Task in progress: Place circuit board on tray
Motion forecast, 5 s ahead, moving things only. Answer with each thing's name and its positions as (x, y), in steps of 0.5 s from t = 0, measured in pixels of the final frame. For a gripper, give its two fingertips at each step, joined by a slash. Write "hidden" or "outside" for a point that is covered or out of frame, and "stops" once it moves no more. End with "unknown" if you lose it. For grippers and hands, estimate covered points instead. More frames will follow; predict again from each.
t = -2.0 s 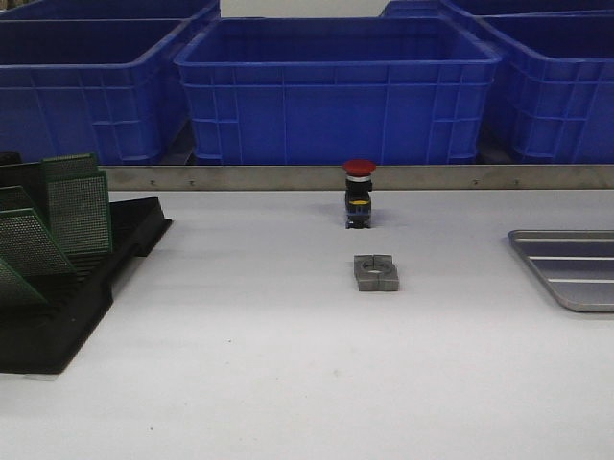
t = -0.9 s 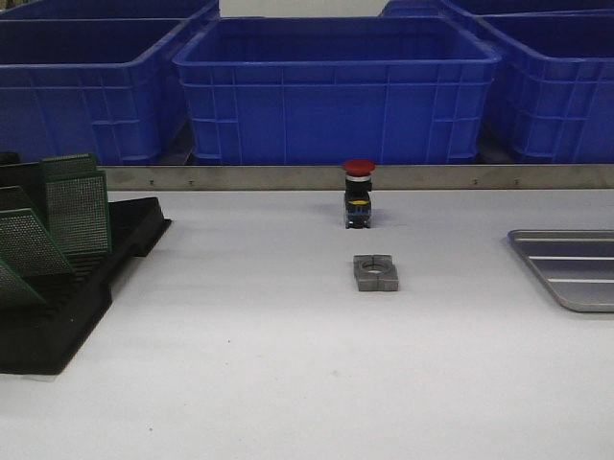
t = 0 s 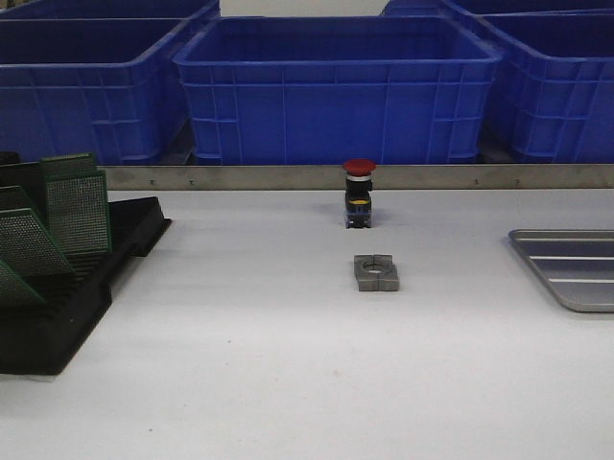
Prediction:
green perforated circuit board: (2, 279) (2, 279) (2, 275) (2, 271) (1, 257) (114, 183) (253, 194) (304, 210) stops
robot's left gripper: outside outside outside outside outside (64, 145)/(64, 146) (271, 192)/(272, 193) (293, 194)/(294, 194) stops
robot's right gripper: outside outside outside outside outside outside outside outside outside outside (459, 150)/(467, 129)

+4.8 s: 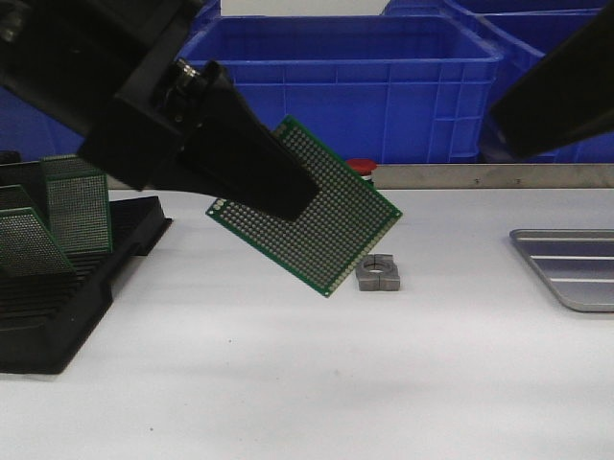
green perforated circuit board: (304, 208) (304, 208) (305, 216) (323, 209) (421, 172) (545, 195) (582, 238) (581, 258) stops
robot's left gripper: (294, 193)/(295, 194) (294, 193)/(295, 193) (294, 193)/(295, 194) (288, 186)/(300, 202) (238, 155)/(256, 191) (233, 152)/(251, 186) (233, 152)/(251, 186) (195, 116)/(213, 147) (49, 124)/(38, 171) (22, 170)/(9, 216) (36, 205)/(31, 245)
robot's right gripper: (525, 109)/(539, 103) (399, 158)/(409, 137) (353, 215)/(357, 203) (352, 211)/(352, 210) (450, 171)/(450, 171) (596, 202)/(597, 202) (602, 233)/outside (601, 173)/outside (608, 101)/outside (606, 102)/outside (604, 102)/outside

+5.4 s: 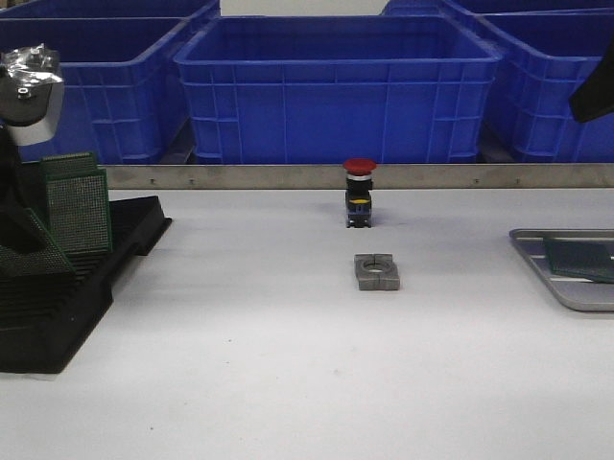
green perforated circuit board: (22, 243) (34, 203) (96, 168) (215, 151) (248, 127) (251, 123) (348, 144) (469, 170) (567, 198) (570, 227) (574, 256)
robot's left gripper: (31, 232)/(30, 237) (29, 174)/(29, 175) (122, 153)/(121, 154) (224, 131)/(224, 132) (258, 98)/(259, 99) (263, 92)/(263, 93) (256, 73)/(266, 96) (201, 24)/(220, 47) (204, 18)/(225, 38) (204, 18)/(225, 38) outside
robot's right gripper: (604, 102)/outside (601, 102)/outside (495, 66)/(537, 62) (374, 103)/(392, 73) (309, 156)/(327, 118) (311, 135)/(313, 132) (309, 134)/(310, 133) (459, 147)/(459, 147) (601, 226)/(602, 227) (582, 256)/outside outside

